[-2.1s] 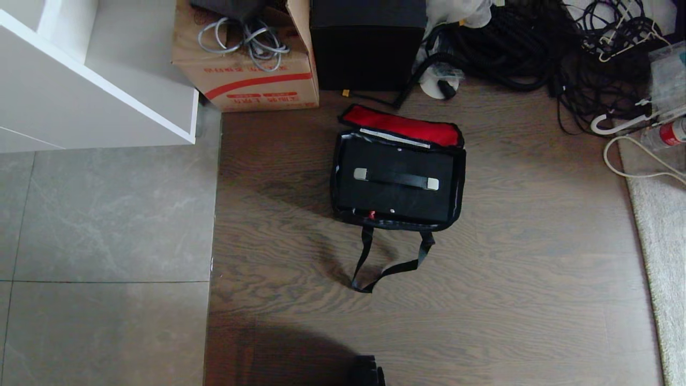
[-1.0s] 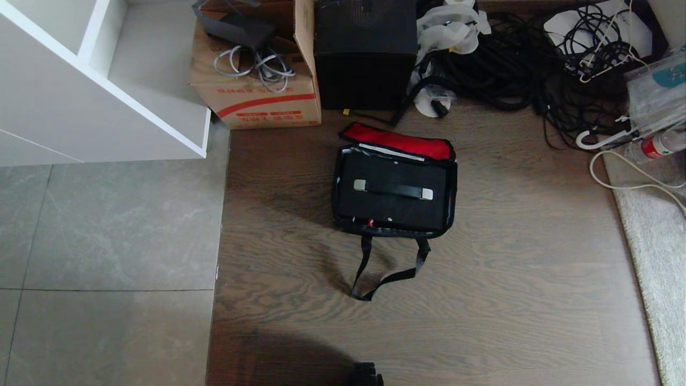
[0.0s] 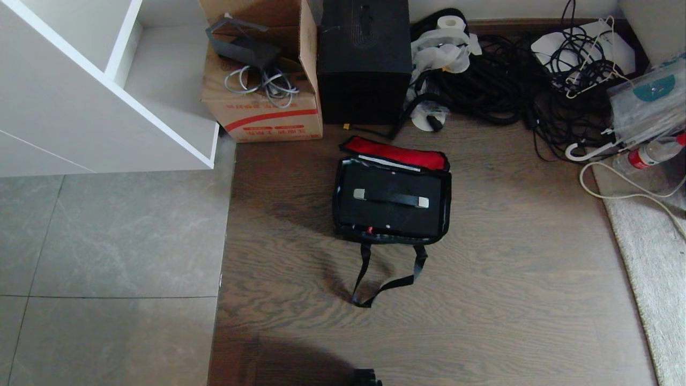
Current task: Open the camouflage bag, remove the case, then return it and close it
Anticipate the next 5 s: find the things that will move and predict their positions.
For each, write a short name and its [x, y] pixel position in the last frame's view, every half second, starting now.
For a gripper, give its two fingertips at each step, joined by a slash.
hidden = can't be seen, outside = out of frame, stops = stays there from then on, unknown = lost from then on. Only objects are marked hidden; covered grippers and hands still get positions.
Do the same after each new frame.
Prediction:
right gripper: outside outside outside outside [524, 229]/[520, 233] [474, 218]/[471, 222] [428, 205]/[425, 208] [424, 227]/[422, 229] [428, 235]/[427, 238] [431, 233]/[431, 236] [434, 228]/[433, 233]

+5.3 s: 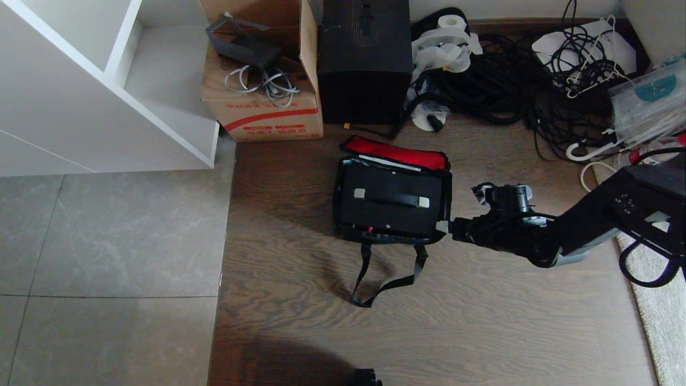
camouflage bag with red lining: [392, 194] [392, 194] [393, 194] [393, 194] [394, 196] [399, 199] [422, 216] [435, 228] [433, 235] stops
black case with handle: [390, 202] [390, 202] [390, 202] [390, 202] [390, 202] [396, 205] [419, 224] [433, 235] [431, 243] stops
right gripper: [436, 225]/[435, 231] [437, 226]/[436, 231] [440, 228]/[439, 232] [445, 232]/[444, 235] [446, 232]/[444, 235] [451, 238]/[450, 241] [473, 266]/[472, 269] [484, 283]/[482, 286] [473, 278]/[471, 283] [445, 271]/[446, 277] [452, 266]/[451, 271]

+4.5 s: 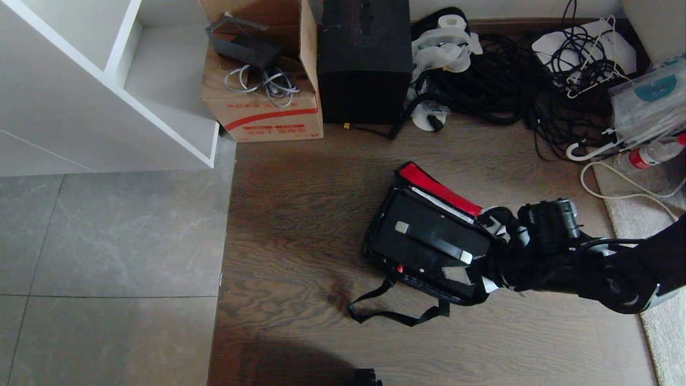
camouflage bag with red lining: [433, 235] [433, 235] [433, 235] [433, 235] [433, 235] [434, 233] [436, 223] [439, 215] [440, 212] [441, 210] [445, 212]
black case with handle: [431, 243] [431, 243] [431, 243] [431, 243] [431, 243] [432, 241] [436, 231] [440, 221] [441, 218] stops
right gripper: [443, 270]/[445, 277] [452, 265]/[450, 271] [439, 257]/[438, 265] [429, 248]/[428, 260] [433, 240]/[426, 254] [435, 237]/[430, 246] [439, 227]/[435, 235] [443, 218]/[440, 224] [445, 214]/[441, 221] stops

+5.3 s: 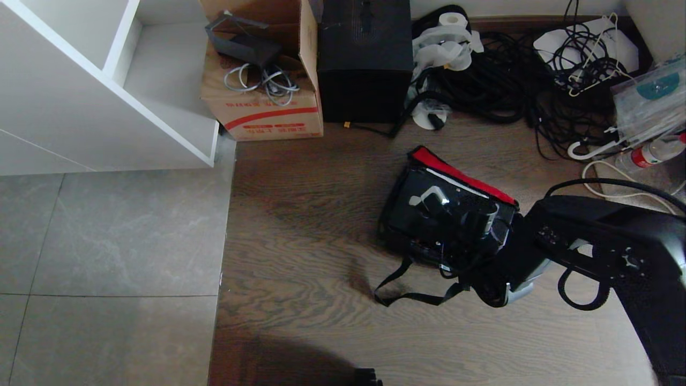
camouflage bag with red lining: [448, 213] [431, 208] [430, 216] [428, 211] [424, 221] [426, 212] [420, 216] stops
black case with handle: [446, 217] [435, 199] [435, 205] [434, 199] [432, 209] [433, 203] [427, 205] stops
right gripper: [449, 213]/[446, 220] [439, 194]/[436, 200] [438, 198]/[435, 205] [438, 190]/[435, 197] [437, 203]/[433, 209] [437, 198]/[434, 204] [432, 198]/[429, 205] stops

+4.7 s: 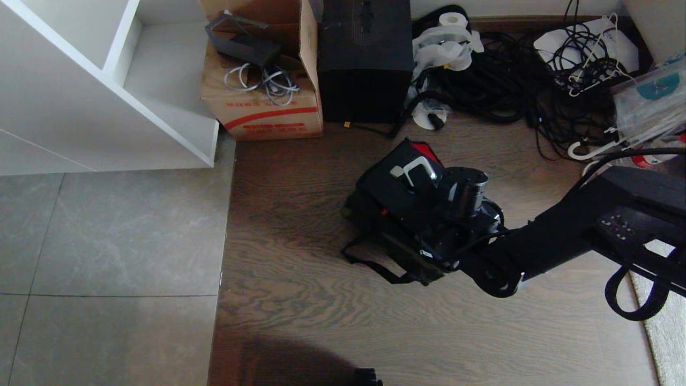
left gripper: outside [99, 347]/[92, 337] [165, 288]/[162, 280] [222, 281]/[219, 274] [273, 278]/[270, 274] [309, 267]/[306, 265] [333, 229]/[330, 230] [351, 211]/[348, 216] [362, 207]/[359, 214] [368, 207]/[364, 216] [371, 211]/[366, 219]

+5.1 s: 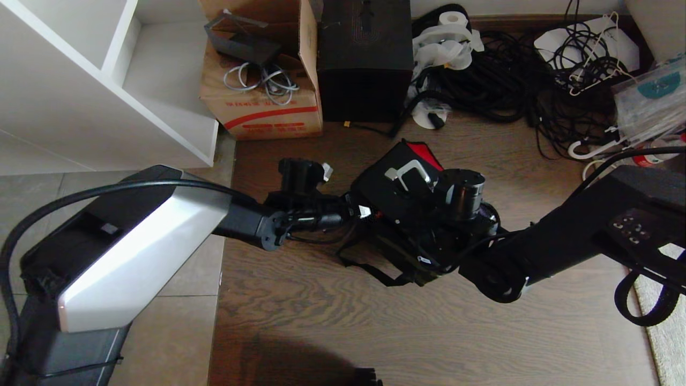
right gripper: [426, 197]/[422, 204] [425, 197]/[421, 204] [425, 197]/[422, 203] [425, 196]/[422, 203] [426, 195]/[423, 202] [421, 200]/[418, 207] [416, 203]/[413, 210] [417, 204]/[413, 210] [428, 207]/[424, 213] [438, 209]/[435, 216] [442, 209]/[439, 216]
left gripper: [371, 211]/[367, 220] [370, 212]/[367, 219] [368, 217]/[365, 222] [366, 221]/[364, 225] [361, 222]/[359, 225] [357, 220]/[354, 224] [348, 213]/[345, 218] [315, 211]/[312, 216] [229, 231]/[227, 235] [137, 322]/[134, 319] outside

